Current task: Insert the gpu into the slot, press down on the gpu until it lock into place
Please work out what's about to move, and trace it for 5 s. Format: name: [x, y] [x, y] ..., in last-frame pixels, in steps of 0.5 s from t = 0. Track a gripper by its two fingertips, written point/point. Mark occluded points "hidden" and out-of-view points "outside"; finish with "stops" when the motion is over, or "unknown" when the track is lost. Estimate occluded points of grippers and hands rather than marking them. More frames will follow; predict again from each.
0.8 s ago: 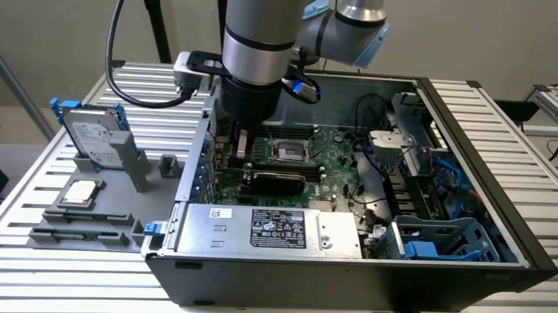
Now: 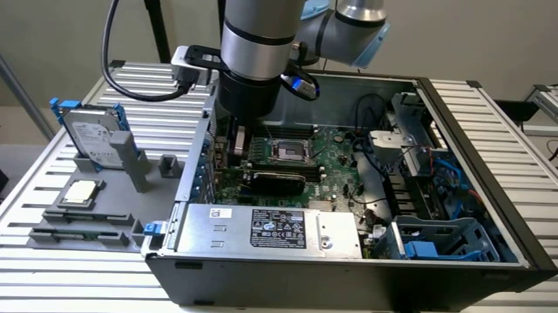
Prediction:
gripper: [234, 162]/[234, 162] [230, 161]/[230, 161] [224, 160]/[224, 161] [223, 161]/[223, 161] [222, 160]/[221, 160] stops

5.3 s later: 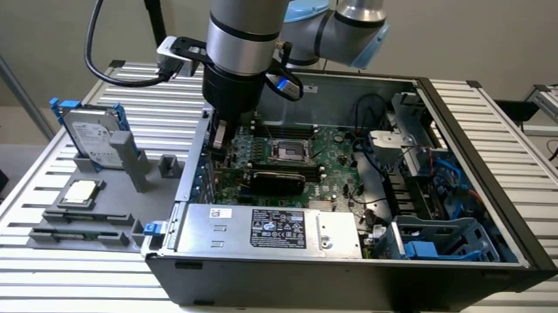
gripper: [219, 157]/[219, 157] [218, 157]/[218, 157] [217, 156]/[217, 156] [216, 156]/[216, 156] [215, 157]/[215, 157] [216, 157]/[215, 157] [217, 155]/[217, 156] [225, 153]/[225, 153] [235, 153]/[235, 153] [246, 154]/[246, 155] [257, 155]/[257, 155]

